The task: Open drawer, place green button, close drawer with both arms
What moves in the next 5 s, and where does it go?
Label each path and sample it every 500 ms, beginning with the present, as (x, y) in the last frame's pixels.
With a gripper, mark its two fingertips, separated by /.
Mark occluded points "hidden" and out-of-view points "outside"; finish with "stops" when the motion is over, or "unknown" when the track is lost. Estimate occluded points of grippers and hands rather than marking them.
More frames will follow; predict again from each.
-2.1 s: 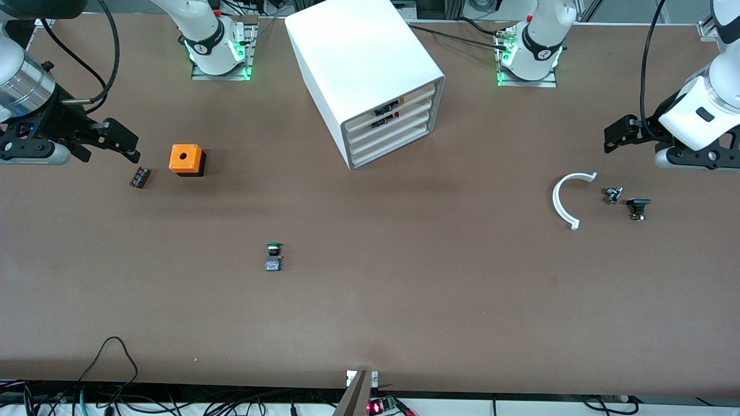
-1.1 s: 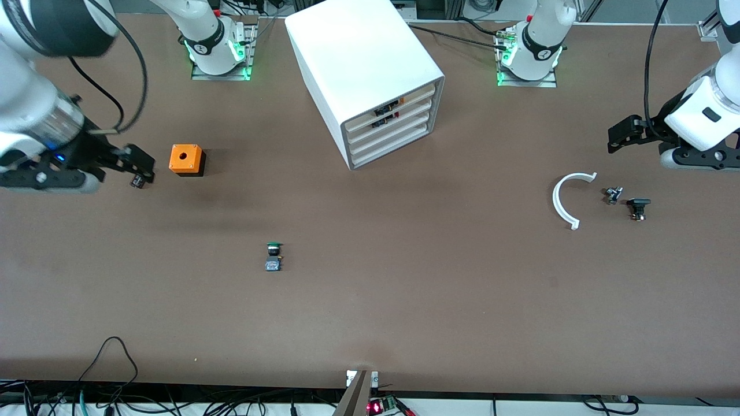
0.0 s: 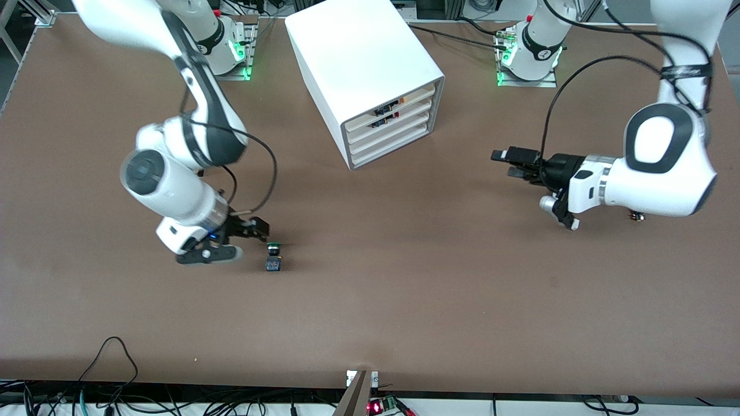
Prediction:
green push button: (273, 257) (273, 257) (273, 257) (273, 257) (273, 257) (271, 257) (264, 254) (261, 241) (291, 214) (333, 194) (371, 184)
white drawer: (377, 113) (377, 113) (377, 113) (377, 113) (377, 113) (377, 114) (381, 120) (393, 142) (401, 157) stops
robot's left gripper: (491, 156)/(506, 171) (456, 147)/(460, 162) (428, 134)/(431, 148) (414, 131)/(417, 143) (408, 126)/(409, 134) (402, 124)/(403, 130) (403, 129)/(403, 132) (422, 166)/(423, 168) (432, 182)/(434, 188) (451, 187)/(460, 203) (505, 185)/(525, 200)
robot's right gripper: (229, 243)/(263, 239) (249, 261)/(280, 258) (255, 264)/(285, 263) (263, 265)/(287, 265) (267, 268)/(280, 267) (265, 271)/(278, 270) (255, 270)/(269, 270) (249, 253)/(265, 254) (274, 223)/(289, 229) (319, 192)/(331, 203) (367, 169)/(376, 181)

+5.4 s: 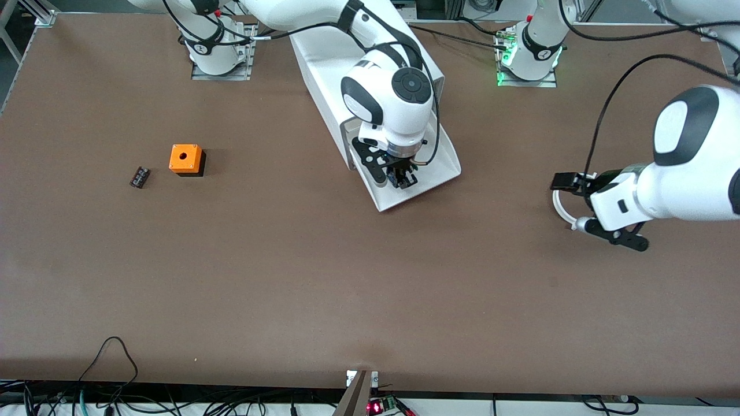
green push button: (402, 176) (407, 184) (408, 186) (408, 186) (408, 186) (408, 186) (406, 182) (403, 177) (397, 167) (385, 147) (380, 137)
white drawer: (401, 158) (401, 158) (401, 158) (401, 158) (401, 158) (401, 158) (399, 155) (396, 150) (391, 140) (381, 121) (377, 114)
robot's left gripper: (555, 186)/(590, 199) (607, 200)/(654, 211) (603, 204)/(651, 210) (581, 226)/(623, 222) (502, 243)/(536, 232) (448, 227)/(479, 218) (417, 209)/(447, 202) (409, 197)/(438, 190) (399, 186)/(428, 178) (384, 166)/(412, 157) (380, 157)/(407, 148)
robot's right gripper: (390, 174)/(398, 185) (396, 182)/(402, 193) (393, 179)/(406, 202) (366, 191)/(382, 220) (305, 219)/(330, 245) (232, 239)/(264, 256) (175, 241)/(210, 250) (131, 214)/(170, 217) (97, 182)/(142, 181) (90, 171)/(136, 170) (89, 166)/(135, 165)

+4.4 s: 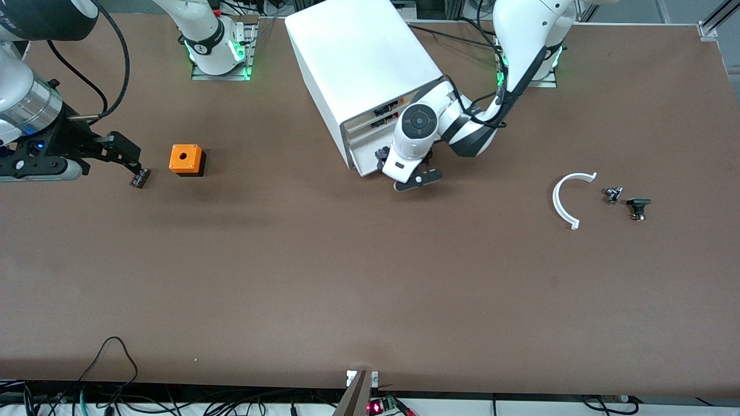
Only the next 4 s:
green push button: (387, 150) (381, 138) stops
robot's left gripper: (388, 170)/(416, 162) (381, 159)/(409, 150) (379, 154)/(406, 145) (380, 155)/(407, 145) (420, 180)/(451, 169) (518, 190)/(559, 188) (597, 169)/(644, 174) (616, 151)/(665, 157) unknown
robot's right gripper: (90, 171)/(136, 170) (89, 169)/(136, 169) (83, 159)/(130, 158) stops

